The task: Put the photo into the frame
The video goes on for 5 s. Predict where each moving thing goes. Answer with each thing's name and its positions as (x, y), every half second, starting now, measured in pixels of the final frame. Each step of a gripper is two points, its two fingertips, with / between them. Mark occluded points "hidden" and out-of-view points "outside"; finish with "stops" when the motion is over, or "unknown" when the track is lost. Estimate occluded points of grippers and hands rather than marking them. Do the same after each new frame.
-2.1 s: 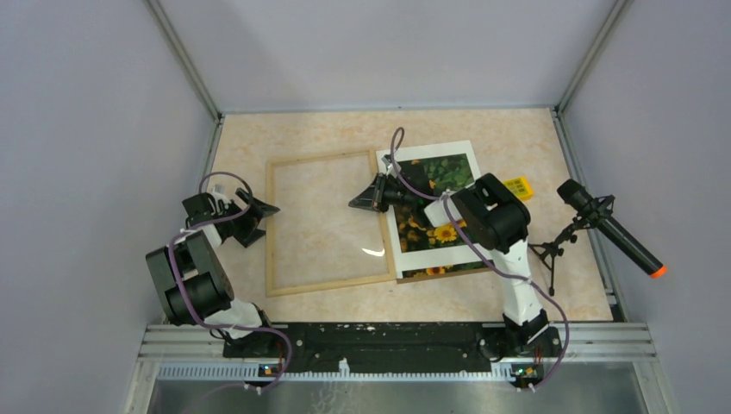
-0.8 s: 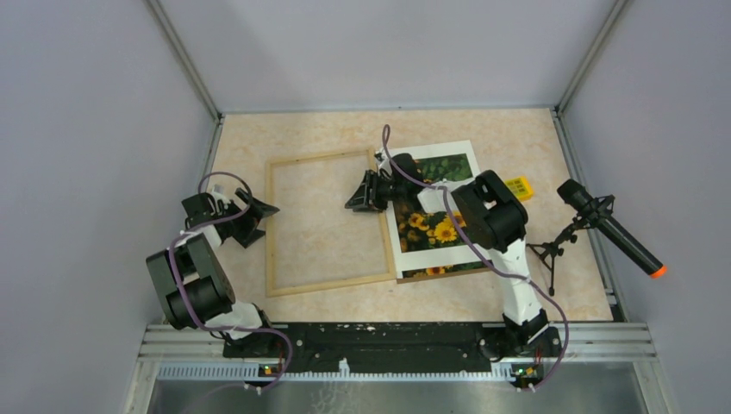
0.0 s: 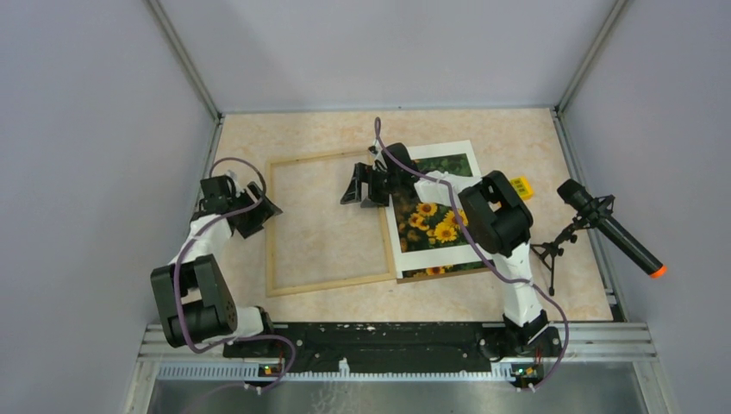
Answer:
robot's left gripper: (263, 226)/(280, 211) (263, 227)/(279, 217) (267, 229)/(277, 224) (269, 229)/(273, 227) (269, 229)/(274, 227) (270, 229)/(274, 227) (263, 225)/(286, 215) (269, 214)/(295, 202) (280, 211)/(305, 201) (289, 209)/(313, 201) (307, 208)/(330, 204)
robot's right gripper: (342, 202)/(360, 206) (343, 203)/(360, 206) (344, 204)/(360, 206) (343, 205)/(360, 207) (356, 203)/(381, 201) (380, 213)/(394, 212) (376, 259)/(394, 253) (381, 263)/(396, 261) (373, 258)/(395, 256) (366, 258)/(385, 257) (385, 247)/(412, 243)

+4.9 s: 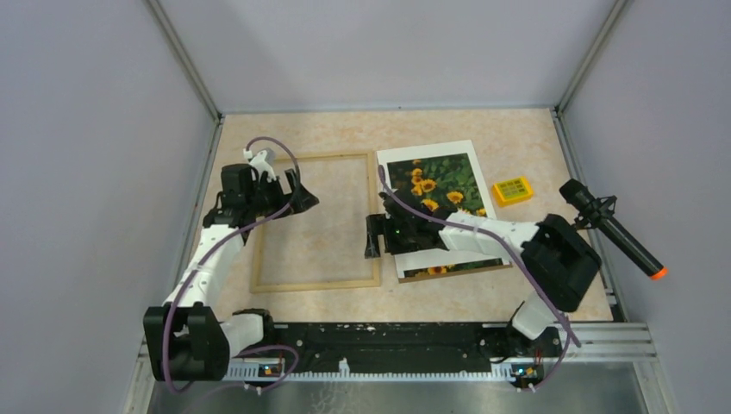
robot's left gripper: (293, 205)/(317, 200) (370, 260)/(389, 260) (388, 268)/(409, 266) (391, 258)/(415, 256) (395, 255)/(421, 251) (403, 252)/(425, 248) (408, 249)/(428, 243) (414, 237)/(437, 234) (404, 249)/(429, 247) (393, 248)/(417, 245) (393, 253)/(416, 249)
robot's right gripper: (366, 255)/(390, 251) (443, 249)/(469, 254) (444, 254)/(463, 259) (442, 252)/(460, 257) (441, 253)/(459, 258) (438, 253)/(456, 257) (438, 253)/(455, 257) (437, 252)/(454, 256) (436, 255)/(455, 258) (424, 239)/(443, 242) (412, 240)/(425, 242)

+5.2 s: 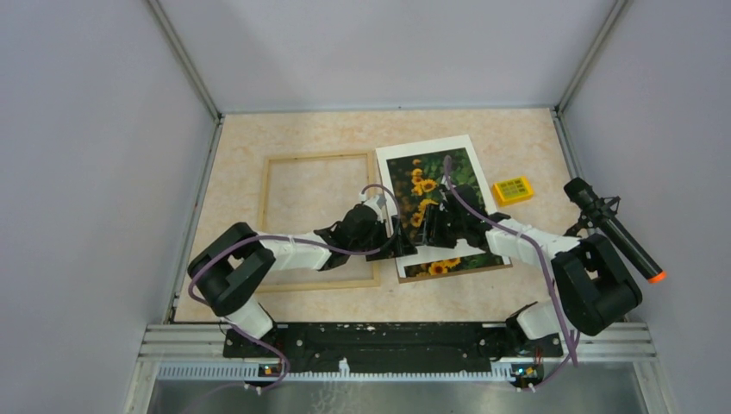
white mat border: (436, 199) (437, 198) (437, 197) (437, 196) (442, 194) (445, 193) stops
robot's left gripper: (394, 253)/(416, 250) (395, 252)/(417, 248) (398, 252)/(419, 247) (401, 250)/(422, 245) (411, 243)/(426, 237) (410, 247)/(418, 242) (410, 246)/(414, 244) (413, 244)/(417, 242) (414, 240)/(418, 237) stops
robot's right gripper: (414, 240)/(427, 242) (419, 245)/(429, 247) (418, 245)/(429, 247) (418, 244)/(429, 246) (419, 243)/(429, 245) (420, 242)/(430, 244) (423, 245)/(444, 248) (419, 249)/(446, 245) (412, 258)/(436, 239) (415, 253)/(438, 237) (420, 244)/(435, 235)

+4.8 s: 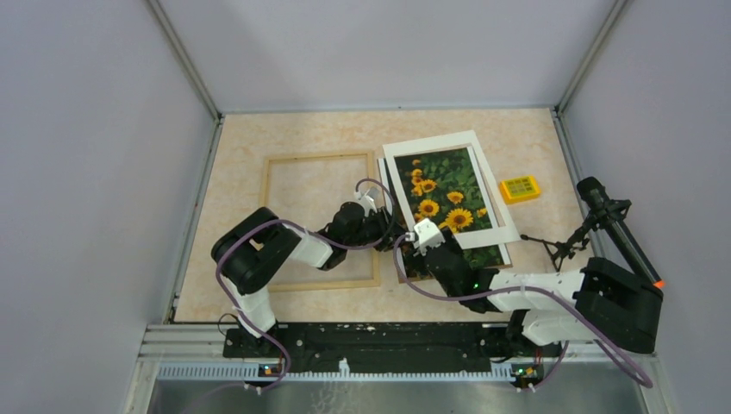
white mat border: (448, 191) (449, 186) (427, 185) (393, 180) (352, 188) (325, 200) (368, 211) (358, 221) (354, 224) stops
robot's left gripper: (413, 239)/(416, 236) (412, 237)/(416, 234) (379, 205)/(393, 201) (313, 197)/(338, 195) (256, 195)/(284, 190) (243, 199)/(272, 192) (282, 193)/(316, 189) (282, 204)/(316, 200) (287, 202)/(322, 199) (269, 200)/(301, 192) (257, 225)/(281, 208)
robot's right gripper: (418, 251)/(440, 237) (424, 239)/(429, 236) (427, 232)/(427, 232) (403, 192)/(404, 192) (320, 172)/(320, 172) (383, 158)/(383, 158) (436, 187)/(436, 187) (421, 221)/(424, 222) (402, 256)/(426, 250) (393, 239)/(420, 232) (396, 223)/(419, 217)

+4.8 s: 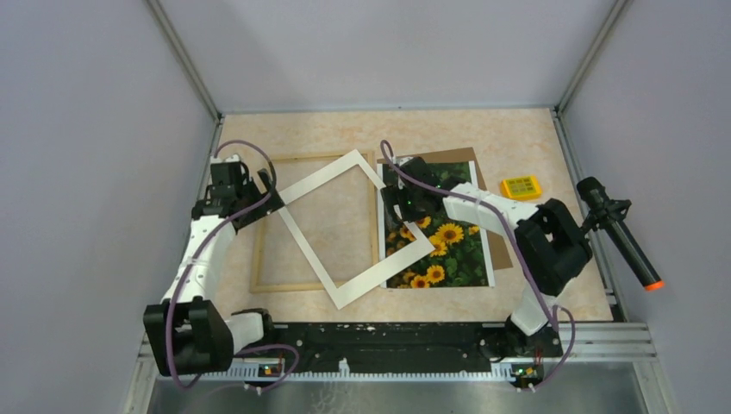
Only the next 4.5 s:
white mat border: (351, 225) (351, 225) (350, 225) (348, 225) (335, 241) (335, 241) (335, 241) (335, 242) (332, 232) (329, 221)
robot's left gripper: (253, 218)/(281, 203) (253, 224)/(276, 206) (257, 231)/(277, 212) (260, 229)/(275, 208) (266, 233)/(280, 212) (267, 233)/(280, 212) (269, 232)/(282, 211) (269, 229)/(282, 209) (264, 220)/(279, 202) (259, 214)/(278, 199)
robot's right gripper: (391, 221)/(415, 214) (397, 218)/(417, 211) (393, 213)/(410, 206) (387, 209)/(399, 206) (373, 230)/(392, 231) (390, 227)/(402, 229) (383, 238)/(387, 239) (385, 245)/(385, 245) (385, 227)/(385, 227) (368, 224)/(368, 224)

